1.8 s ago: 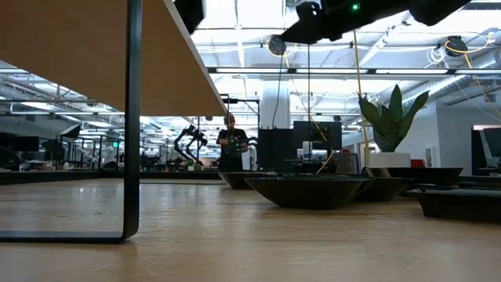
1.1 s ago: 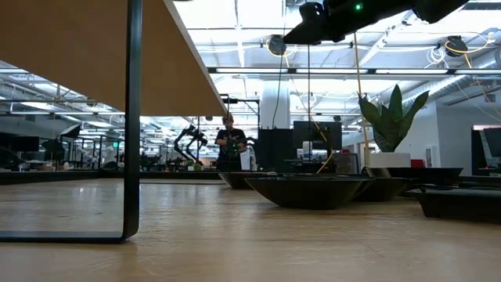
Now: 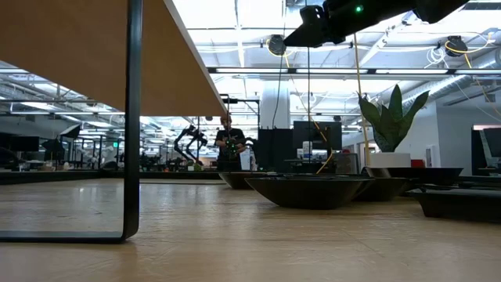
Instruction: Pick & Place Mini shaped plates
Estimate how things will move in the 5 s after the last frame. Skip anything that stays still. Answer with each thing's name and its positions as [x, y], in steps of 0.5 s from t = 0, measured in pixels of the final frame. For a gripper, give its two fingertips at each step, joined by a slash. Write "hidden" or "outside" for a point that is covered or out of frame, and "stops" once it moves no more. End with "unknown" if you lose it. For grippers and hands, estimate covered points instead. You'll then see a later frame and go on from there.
black oblong mini plate: [423, 175] [423, 175] [423, 175] [423, 175] [423, 175] [420, 176] [414, 176] [408, 176] [367, 143] [289, 47] [274, 21]
black round bowl: [371, 188] [371, 188] [371, 188] [371, 188] [371, 188] [371, 188] [370, 188] [370, 188] [363, 190] stops
robot's left gripper: [145, 49]/[150, 41] [142, 13]/outside [154, 23]/[153, 9] [155, 26]/[154, 13] [154, 28]/[154, 15] [154, 29]/[154, 16] [154, 30]/[153, 17] [154, 30]/[153, 17] [154, 30]/[153, 17] [171, 27]/[168, 10] [238, 23]/[243, 14]
robot's right gripper: [290, 40]/[300, 39] [290, 44]/[301, 41] [310, 4]/[318, 6] [364, 102]/[362, 107] [396, 159]/[388, 159] [391, 160]/[387, 160] [397, 166]/[394, 166] [394, 166]/[393, 166] [366, 133]/[366, 133] [305, 27]/[305, 27] [288, 21]/[288, 21]

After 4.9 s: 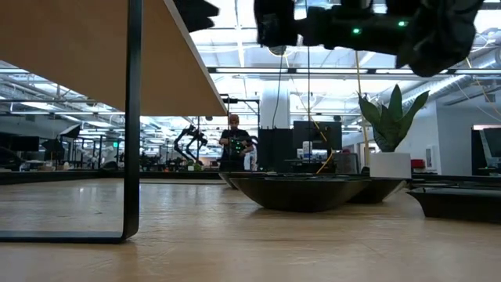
black oblong mini plate: [276, 20] [267, 23] [258, 26] hidden hidden hidden hidden hidden hidden hidden hidden
robot's left gripper: [225, 25]/[229, 15] [259, 26]/[268, 21] [253, 22]/[255, 21] [226, 4]/[227, 4] [159, 33]/[159, 32] [146, 57]/[146, 56] [149, 69]/[151, 65] [165, 40]/[166, 31] [156, 37]/[157, 28] [144, 56]/[144, 43] [131, 51]/[128, 37]
robot's right gripper: [292, 23]/[292, 23] [287, 20]/[287, 20] [282, 18]/[282, 18] [281, 28]/[289, 32] [296, 48]/[304, 51] [296, 50]/[304, 53] [296, 50]/[304, 54] [297, 51]/[304, 54] [297, 54]/[304, 57] [299, 53]/[305, 57] [336, 17]/[339, 29]

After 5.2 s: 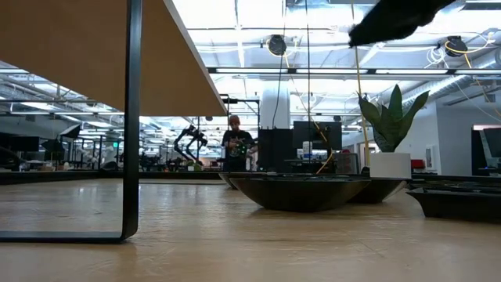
black square mini plate: [429, 183] [429, 183] [429, 183] [429, 183] [429, 183] [429, 183] [416, 179] [376, 146] [322, 78] [298, 72] [275, 66]
robot's left gripper: [129, 53]/[126, 39] [133, 58]/[131, 46] [140, 55]/[139, 46] [141, 55]/[140, 47] [141, 53]/[140, 45] [141, 54]/[140, 46] [141, 54]/[140, 46] [141, 54]/[140, 46] [143, 39]/[141, 27] [174, 37]/[175, 26] [219, 46]/[225, 41]
robot's right gripper: [352, 34]/[354, 43] [392, 130]/[399, 131] [397, 164]/[411, 163] [431, 150]/[449, 148] [434, 178]/[453, 176] [431, 173]/[443, 173] [435, 178]/[435, 178] [379, 131]/[379, 131] [332, 78]/[332, 78] [307, 75]/[307, 75] [278, 64]/[278, 64]

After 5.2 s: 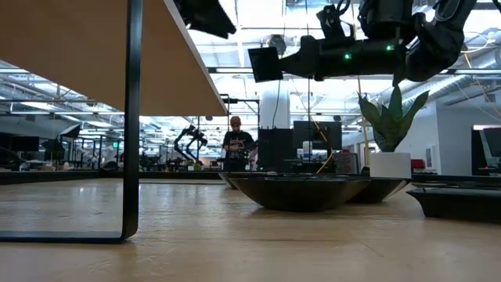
black square mini plate: [265, 64] [265, 64] [265, 63] [264, 62] [253, 45] [216, 51] hidden hidden hidden hidden hidden
robot's left gripper: [237, 39]/[242, 35] [256, 46]/[263, 44] [262, 55]/[270, 55] [260, 58]/[264, 58] [252, 42]/[252, 42] [207, 51]/[207, 51] [204, 84]/[204, 84] [195, 87]/[199, 87] [192, 31]/[197, 27] [168, 15]/[168, 5] [158, 15]/[156, 3]
robot's right gripper: [278, 63]/[278, 63] [278, 63]/[278, 63] [277, 61]/[277, 61] [277, 58]/[277, 58] [274, 59]/[276, 59] [272, 53]/[279, 55] [272, 54]/[279, 56] [272, 54]/[279, 56] [272, 59]/[278, 61] [328, 92]/[326, 97] [431, 159]/[421, 156]

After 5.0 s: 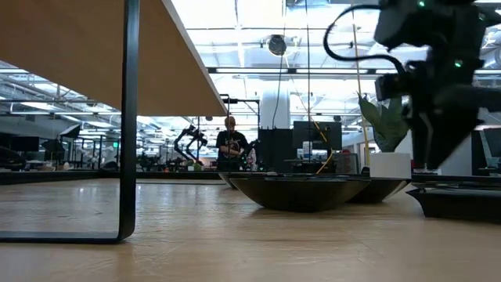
black square mini plate: [443, 187] [443, 187] [443, 187] [443, 187] [387, 146] [345, 103] [312, 59] [284, 22] [274, 10] hidden hidden
robot's left gripper: [158, 15]/[156, 3] [158, 18]/[155, 7] [158, 19]/[155, 7] [158, 19]/[155, 7] [158, 19]/[155, 7] [184, 15]/[184, 4] [248, 12]/[258, 11] [269, 25]/[282, 26] [275, 17]/[276, 17] outside [182, 37]/[182, 37]
robot's right gripper: [431, 159]/[421, 156] [448, 173]/[437, 168] [454, 183]/[441, 178] [455, 182]/[453, 182] [406, 142]/[406, 142] [316, 40]/[316, 40] [298, 28]/[298, 28] [297, 19]/[297, 19] [295, 10]/[296, 11] [294, 14]/[301, 17] [295, 10]/[302, 14]

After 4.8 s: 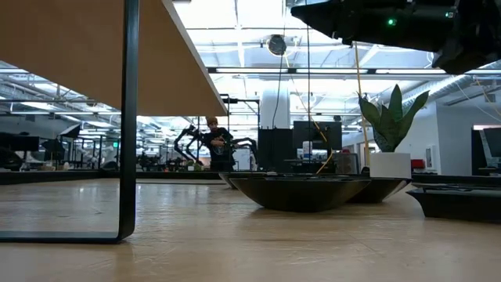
robot's left gripper: [185, 9]/[186, 8] [194, 68]/[194, 67] [198, 74]/[198, 73] [190, 80]/[190, 80] [189, 83]/[189, 83] [189, 78]/[189, 78] [187, 78]/[187, 76] [186, 81]/[189, 75] [188, 82]/[189, 74] [199, 71]/[199, 58] [198, 91]/[199, 82]

